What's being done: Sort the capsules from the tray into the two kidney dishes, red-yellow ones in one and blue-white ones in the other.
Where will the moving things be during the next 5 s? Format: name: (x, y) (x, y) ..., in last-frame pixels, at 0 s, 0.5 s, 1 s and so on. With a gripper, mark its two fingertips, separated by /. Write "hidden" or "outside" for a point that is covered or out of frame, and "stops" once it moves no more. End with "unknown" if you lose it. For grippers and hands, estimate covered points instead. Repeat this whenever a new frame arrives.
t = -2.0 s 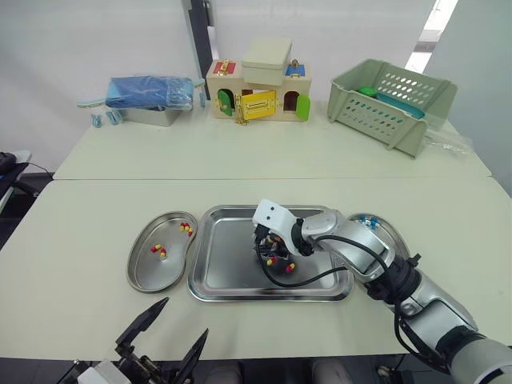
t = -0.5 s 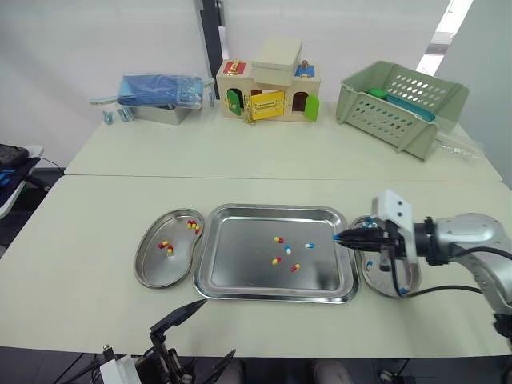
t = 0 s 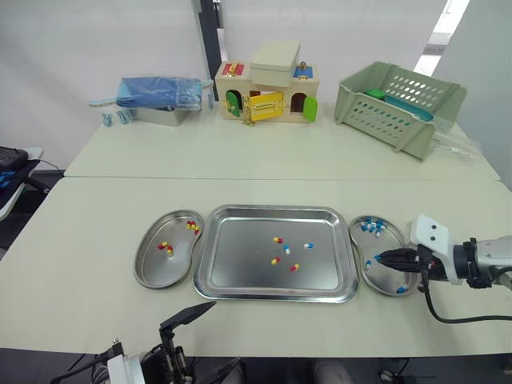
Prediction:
blue-white capsule: (378, 258) (382, 269) (385, 281) (388, 290) stops
left gripper: (217, 302)/(240, 357) (196, 292)/(219, 341) (176, 283)/(199, 325) (152, 275)/(176, 310) (118, 269)/(142, 301) (84, 263)/(109, 292) (111, 249)/(131, 279) (218, 230)/(225, 267) (272, 243)/(276, 280) (275, 246)/(282, 280) (278, 257)/(281, 265)
right gripper: (378, 254)/(377, 261) (404, 252)/(398, 267) (429, 250)/(420, 273) (449, 249)/(437, 279) (452, 253)/(439, 282) (454, 256)/(441, 285) (439, 269)/(424, 300) (403, 293)/(386, 329) (384, 300)/(366, 335) stops

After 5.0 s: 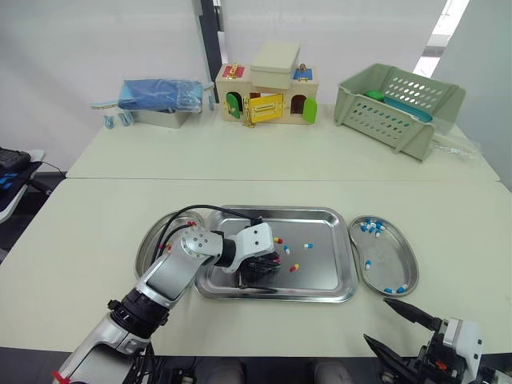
red-yellow capsule: (275, 261) (268, 260) (226, 251) (180, 244) (181, 251) (181, 258) stops
left gripper: (278, 257)/(281, 265) (270, 256)/(271, 261) (227, 248)/(228, 253) (169, 236)/(174, 243) (138, 232)/(153, 247) (108, 227)/(131, 251) (56, 245)/(85, 269) (47, 255)/(78, 277) (120, 244)/(141, 270) (211, 228)/(220, 259) (273, 222)/(274, 255)
right gripper: (383, 298)/(363, 334) (380, 299)/(361, 336) (365, 295)/(352, 338) (361, 286)/(353, 330) (385, 278)/(375, 318) (408, 270)/(397, 306) (452, 252)/(436, 277) (461, 249)/(445, 273) (427, 260)/(408, 288) (384, 274)/(362, 307) (355, 276)/(329, 310)

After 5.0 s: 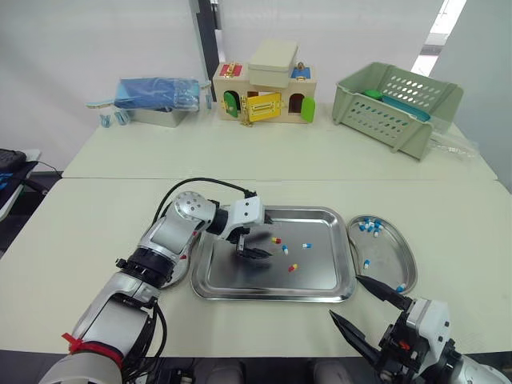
red-yellow capsule: (276, 240) (277, 240) (278, 244) (262, 233) (196, 230) (172, 237) (171, 239) (171, 239) (172, 238) (170, 239) (168, 241)
left gripper: (273, 222)/(274, 255) (278, 230)/(278, 257) (278, 241)/(278, 246) (262, 230)/(261, 236) (196, 228)/(197, 234) (169, 233)/(174, 242) (162, 230)/(179, 248) (118, 233)/(144, 254) (67, 241)/(97, 261) (88, 245)/(115, 270) (110, 250)/(132, 280)
right gripper: (355, 276)/(329, 310) (354, 281)/(327, 314) (354, 285)/(328, 319) (346, 292)/(325, 334) (343, 284)/(329, 332) (342, 284)/(330, 329) (345, 280)/(334, 323) (382, 265)/(369, 301) (433, 250)/(417, 277) (440, 247)/(427, 274) (448, 244)/(436, 271)

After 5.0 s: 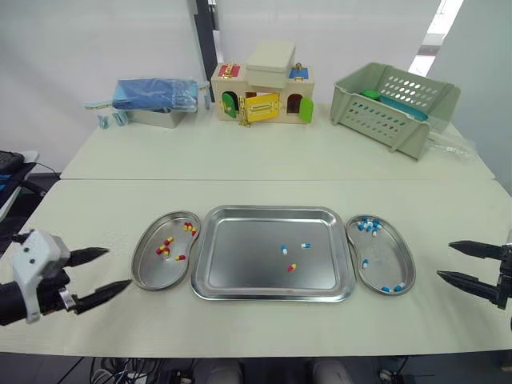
blue-white capsule: (284, 250) (284, 250) (283, 250) (282, 250) (279, 250) (276, 250) (321, 260) (365, 270) (372, 272) (369, 271) (367, 270)
left gripper: (110, 250)/(132, 280) (142, 273)/(169, 306) (174, 296)/(206, 332) (186, 306)/(220, 342) (185, 306)/(220, 340) (184, 306)/(219, 339) (197, 306)/(224, 350) (210, 307)/(228, 360) (206, 297)/(230, 348) (115, 257)/(142, 288) (65, 241)/(94, 266)
right gripper: (448, 244)/(436, 271) (381, 238)/(367, 266) (315, 233)/(299, 261) (286, 234)/(272, 257) (282, 240)/(274, 255) (278, 246)/(276, 253) (328, 251)/(325, 260) (379, 255)/(374, 267) (393, 244)/(382, 271) (430, 253)/(417, 280) (442, 255)/(428, 282)

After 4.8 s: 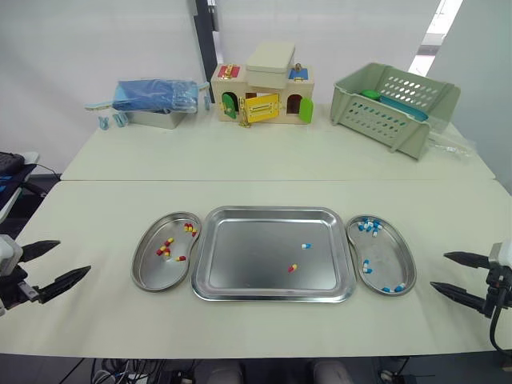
red-yellow capsule: (292, 268) (292, 268) (293, 268) (294, 268) (294, 268) (295, 268) (271, 257) (241, 244) (221, 247) (203, 253) (185, 260)
left gripper: (61, 242)/(91, 266) (72, 239)/(99, 266) (174, 241)/(189, 273) (275, 243)/(279, 280) (289, 248)/(293, 286) (294, 261)/(296, 274) (271, 254)/(272, 260) (241, 241)/(242, 247) (215, 236)/(220, 245) (189, 232)/(200, 247) (163, 229)/(181, 248)
right gripper: (443, 255)/(430, 282) (439, 254)/(426, 282) (404, 267)/(388, 300) (370, 280)/(350, 318) (366, 276)/(344, 313) (368, 282)/(346, 318) (359, 287)/(342, 329) (347, 292)/(337, 341) (344, 294)/(336, 344) stops

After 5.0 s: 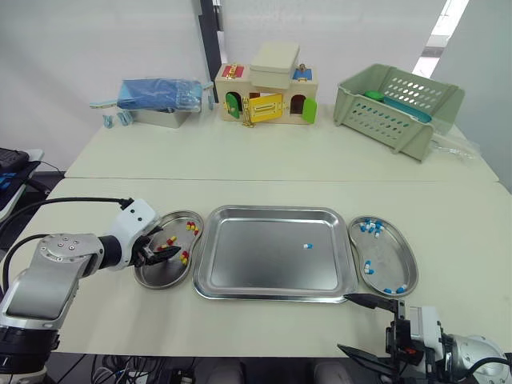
blue-white capsule: (308, 246) (308, 246) (308, 246) (307, 246) (307, 246) (306, 246) (306, 246) (306, 246) (306, 246) (341, 260) (376, 275)
left gripper: (163, 229)/(181, 248) (129, 228)/(153, 248) (98, 230)/(128, 249) (79, 240)/(110, 259) (87, 254)/(119, 276) (134, 272)/(166, 304) (181, 290)/(213, 331) (210, 297)/(242, 344) (211, 288)/(243, 334) (220, 293)/(246, 344) (229, 298)/(248, 354)
right gripper: (342, 296)/(337, 345) (382, 276)/(374, 319) (417, 260)/(407, 296) (441, 258)/(426, 287) (436, 252)/(420, 277) (388, 241)/(377, 269) (341, 231)/(335, 261) (310, 228)/(307, 255) (303, 238)/(302, 252) (336, 242)/(335, 253) (369, 246)/(368, 255)

